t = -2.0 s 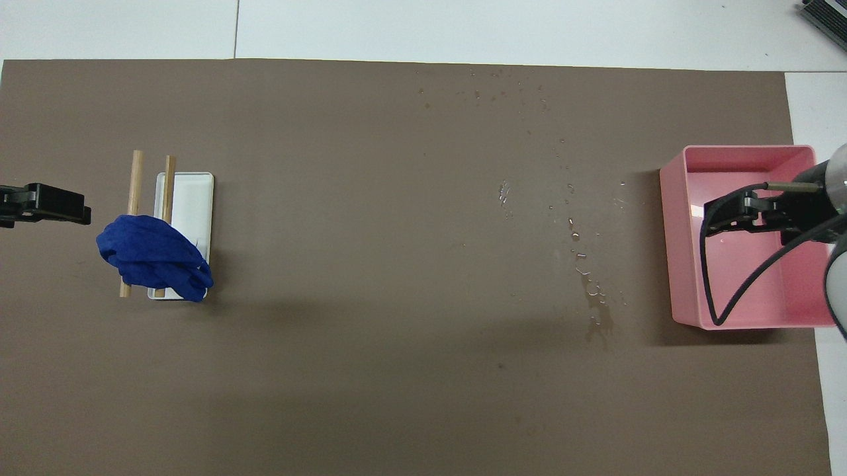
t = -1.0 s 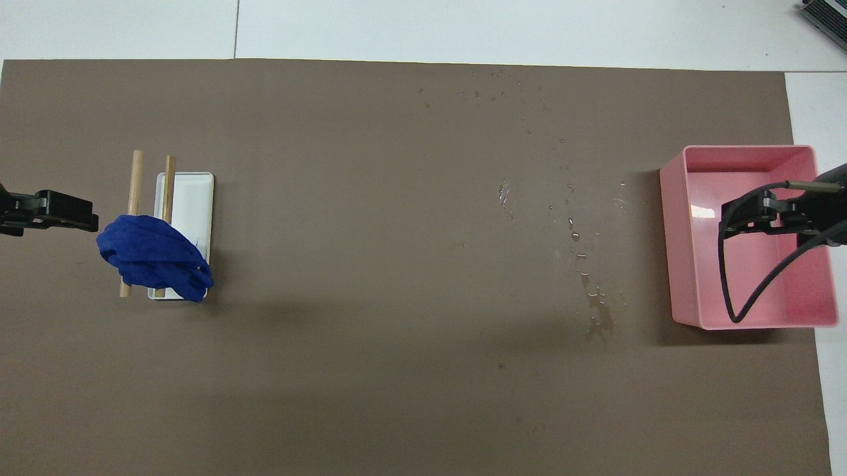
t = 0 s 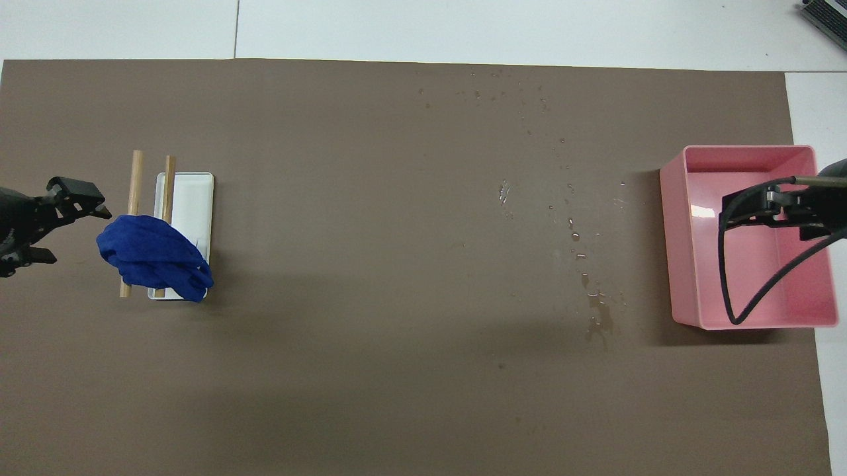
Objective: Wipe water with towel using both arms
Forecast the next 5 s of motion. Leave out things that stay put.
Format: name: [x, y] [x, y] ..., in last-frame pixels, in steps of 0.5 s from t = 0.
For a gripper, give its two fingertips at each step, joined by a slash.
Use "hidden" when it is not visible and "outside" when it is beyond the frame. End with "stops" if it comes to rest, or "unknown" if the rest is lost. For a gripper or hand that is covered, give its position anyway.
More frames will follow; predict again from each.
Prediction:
blue towel: [155, 255] [155, 255] [156, 255] [160, 255] [168, 255] [189, 257] [266, 238] [368, 245] [437, 253] [462, 246] [467, 225]
robot's left gripper: [103, 211]/[56, 256] [121, 209]/[109, 265] [122, 202]/[119, 256] [127, 204]/[125, 255] [140, 224]/[139, 236] [171, 227]/[169, 238] [245, 210]/[245, 221] [326, 213]/[328, 226] [429, 243]/[432, 256] [449, 217]/[455, 231] [446, 196]/[453, 209]
robot's right gripper: [802, 229]/[725, 219] [793, 225]/[718, 216] [790, 227]/[715, 218] [790, 227]/[714, 219] [785, 228]/[710, 220] [760, 230]/[688, 216] [662, 235]/[603, 194] [543, 241]/[512, 174] [494, 248]/[472, 177] [493, 275]/[466, 207] [488, 272]/[467, 220]

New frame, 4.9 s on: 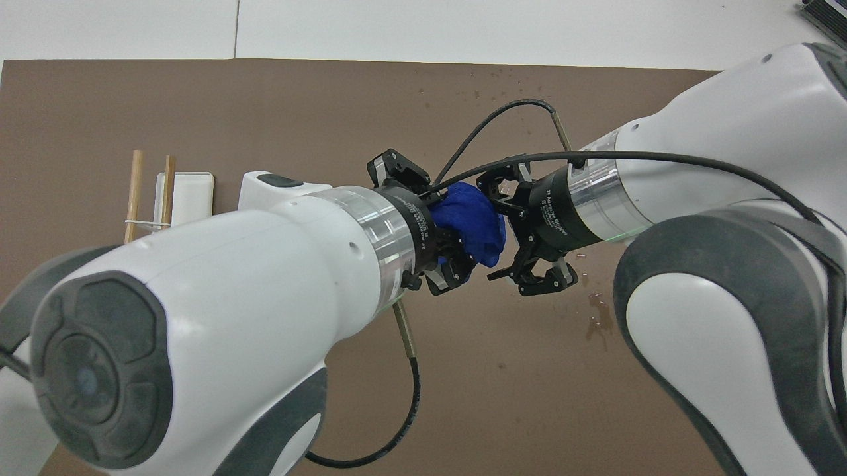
blue towel: [467, 226] [468, 220] [466, 218] [480, 206] [559, 188] [571, 167] [560, 173] [561, 205] [572, 260] [597, 313] [607, 331]
robot's left gripper: [446, 196]/[453, 210] [446, 188]/[454, 201] [444, 185]/[452, 198] [381, 146]/[412, 205] [205, 121]/[229, 193] [142, 162]/[124, 230] [92, 215]/[31, 254] [103, 217]/[32, 242] [120, 239]/[50, 261] [121, 237]/[51, 256] [81, 242]/[9, 255]
robot's right gripper: [494, 275]/[470, 216] [473, 249]/[460, 210] [465, 232]/[463, 224] [481, 221]/[479, 214] [569, 188]/[566, 181] [595, 152]/[592, 148] [575, 168]/[572, 164] [575, 219]/[571, 216] [591, 276]/[587, 274] [619, 329]/[614, 327] [626, 342]/[621, 340]

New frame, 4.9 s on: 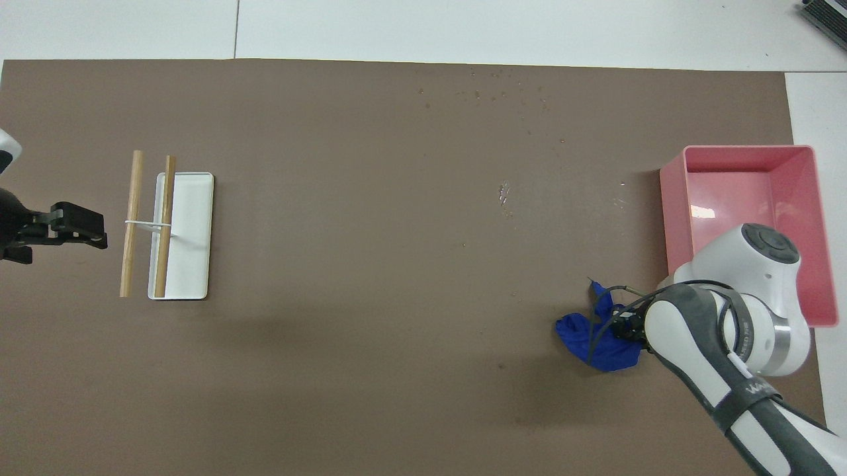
blue towel: [600, 336] [654, 299] [765, 263] [774, 255] [740, 274] [725, 282] stops
robot's left gripper: [89, 240]/[17, 254] [77, 243]/[5, 253] [107, 229]/[37, 232] [109, 229]/[38, 231] [113, 223]/[43, 225] [119, 223]/[49, 224] stops
robot's right gripper: [624, 346]/[619, 344] [672, 298]/[666, 296] [791, 258]/[784, 256] [791, 252]/[785, 251] [762, 274]/[747, 272] [808, 256]/[750, 250] [778, 224]/[708, 215] [775, 211]/[701, 205] [798, 225]/[720, 217] [814, 236]/[737, 225] [797, 238]/[722, 228]

